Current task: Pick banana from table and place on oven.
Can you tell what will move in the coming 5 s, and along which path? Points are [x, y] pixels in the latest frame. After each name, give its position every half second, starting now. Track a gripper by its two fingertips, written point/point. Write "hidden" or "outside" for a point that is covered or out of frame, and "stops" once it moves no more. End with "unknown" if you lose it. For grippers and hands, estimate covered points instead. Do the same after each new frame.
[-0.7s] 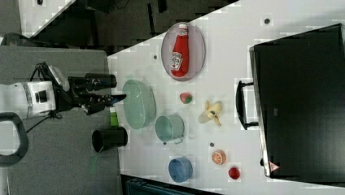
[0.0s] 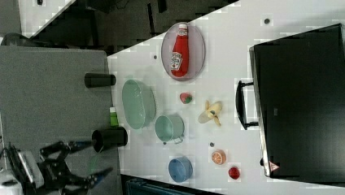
peeled toy banana: [211, 113] [211, 113] [211, 113] [211, 113] [210, 112] [209, 110] [200, 105] [189, 98] [179, 92] [208, 96] [245, 102]
robot gripper: [96, 142]/[113, 169] [131, 125]/[146, 148] [165, 109]/[180, 127] [193, 102]/[206, 118] [202, 106]/[213, 120] [203, 108]/[212, 116] [195, 104]/[205, 112] [183, 98]/[195, 108] [171, 92]/[186, 103] [197, 92]/[213, 109] [229, 94]/[247, 118]

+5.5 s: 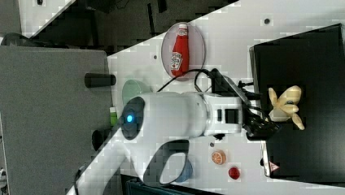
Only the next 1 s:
robot gripper: [263, 96]/[282, 127] [184, 90]/[202, 113] [125, 86]/[141, 103]

